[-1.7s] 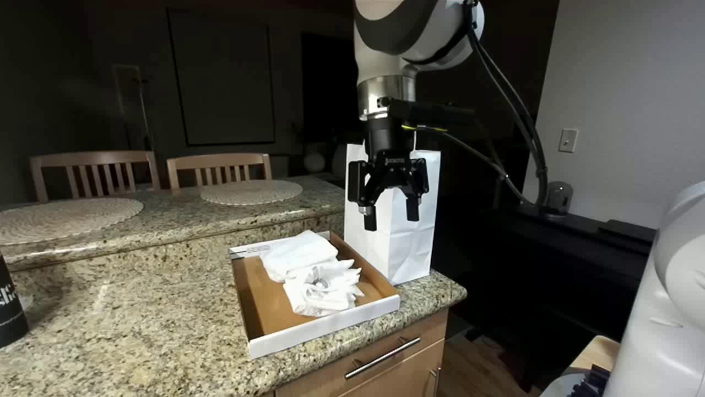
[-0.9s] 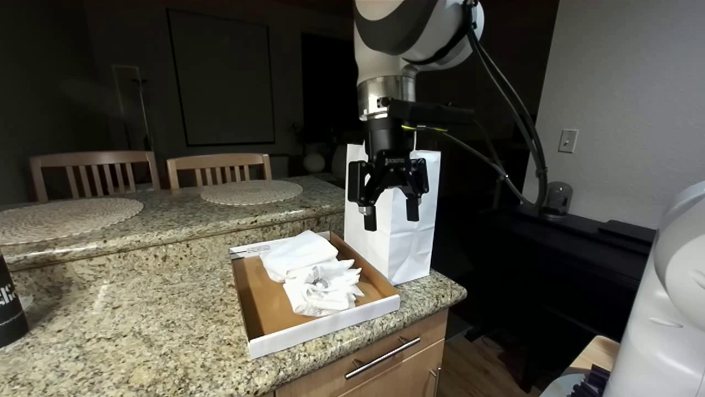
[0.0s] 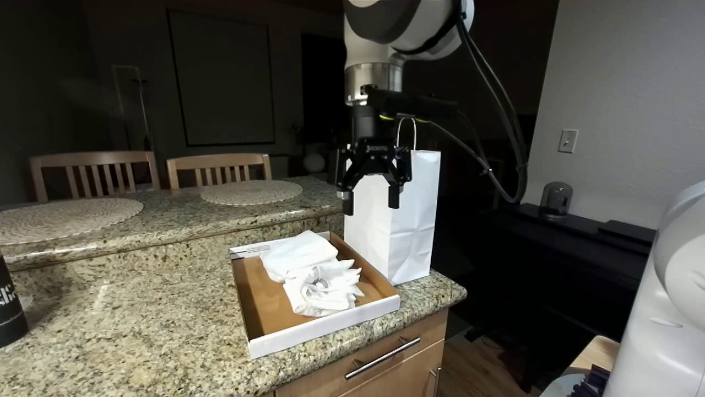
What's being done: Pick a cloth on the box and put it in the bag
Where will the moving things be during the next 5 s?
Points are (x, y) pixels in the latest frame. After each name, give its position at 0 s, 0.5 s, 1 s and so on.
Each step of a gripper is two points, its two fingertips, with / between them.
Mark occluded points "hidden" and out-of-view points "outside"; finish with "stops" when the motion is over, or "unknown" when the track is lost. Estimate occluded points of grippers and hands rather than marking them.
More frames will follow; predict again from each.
gripper: (393, 208)/(351, 215) (346, 189)/(301, 195) (329, 198)/(286, 207) (327, 207)/(285, 218) (315, 236)/(278, 253) (310, 260)/(278, 284) (317, 256)/(289, 281) (308, 259)/(279, 283) (313, 267)/(291, 287) (314, 268)/(306, 277) (315, 264)/(312, 267)

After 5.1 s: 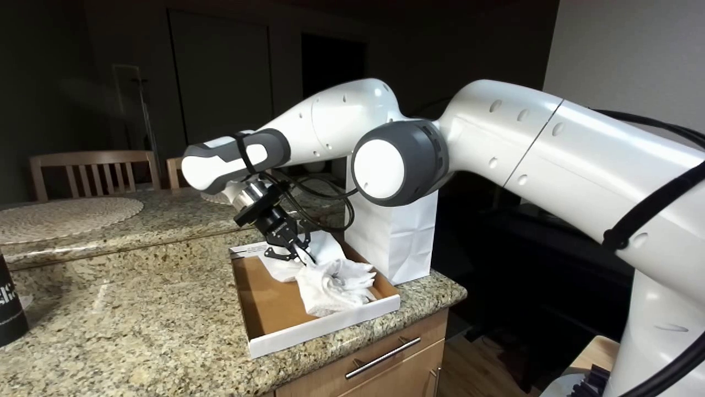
folded white cloth: (301, 256) (295, 253) (295, 253) (296, 257) (294, 254) (279, 243) (266, 218) (265, 153) (286, 84) (330, 47) (363, 78)
gripper: (314, 263)/(311, 266) (306, 258)/(302, 262) (306, 258)/(302, 262) (309, 252)/(296, 263) (306, 257)/(303, 260) (301, 247)/(298, 249) (290, 201)/(287, 203) (291, 132)/(286, 133) (310, 67)/(305, 66) (354, 30)/(350, 29) (410, 46)/(406, 46)

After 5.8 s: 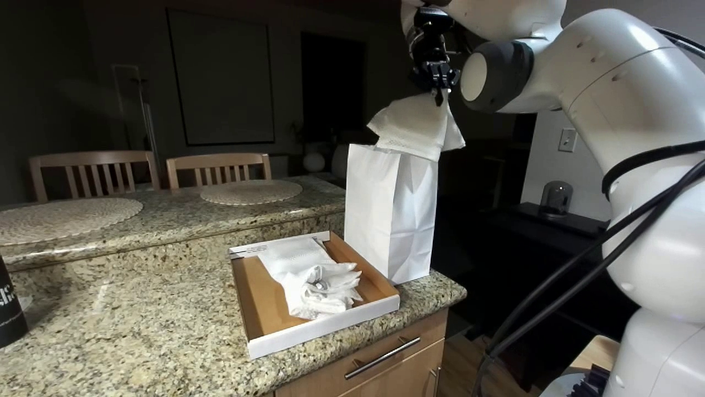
folded white cloth: (416, 127) (416, 129) (404, 109) (384, 77) (365, 45) (362, 43) (365, 53) (390, 89) (418, 129) (406, 128) (392, 125)
gripper: (446, 103)/(442, 103) (449, 113)/(445, 113) (447, 92)/(444, 92) (444, 55)/(441, 55) (415, 14)/(411, 14) (393, 12)/(388, 12) (402, 32)/(400, 32) (429, 71)/(429, 71) (449, 115)/(449, 114) (431, 110)/(431, 110) (403, 96)/(403, 97)

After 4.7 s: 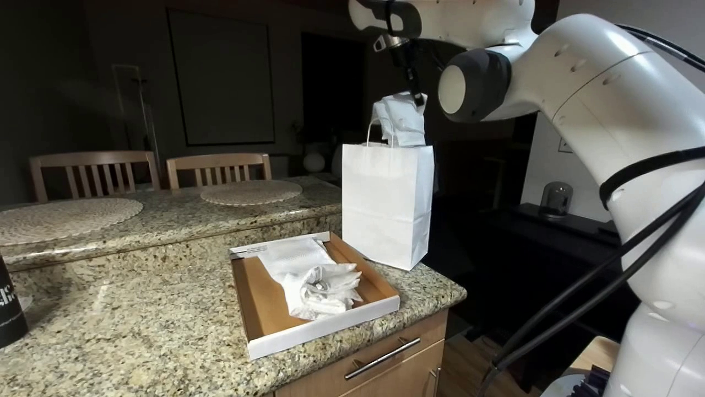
folded white cloth: (400, 126) (388, 125) (376, 124) (371, 129) (366, 135) (372, 146) stops
gripper: (421, 104)/(421, 104) (397, 96)/(397, 97) (391, 96)/(391, 98) (383, 105)/(384, 106) (375, 110)/(375, 112) (370, 115)/(373, 120) (363, 114)/(369, 126) (358, 112)/(365, 125) (354, 105)/(361, 119) (348, 86)/(357, 102) (347, 58)/(353, 78)

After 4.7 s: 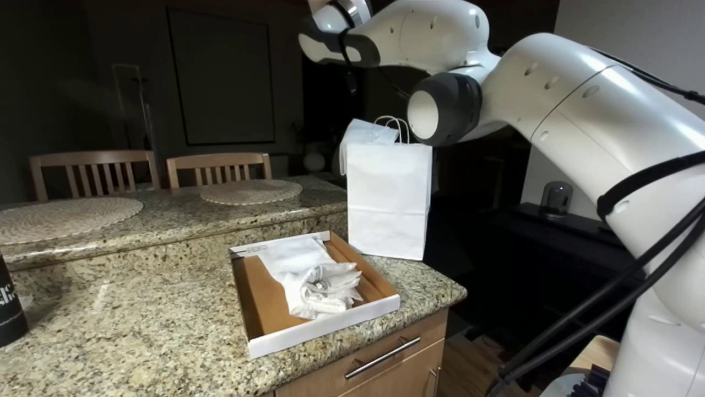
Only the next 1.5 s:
gripper: (345, 76)/(353, 94) (355, 51)/(361, 71) (402, 39)/(408, 50) (439, 11)/(453, 6)

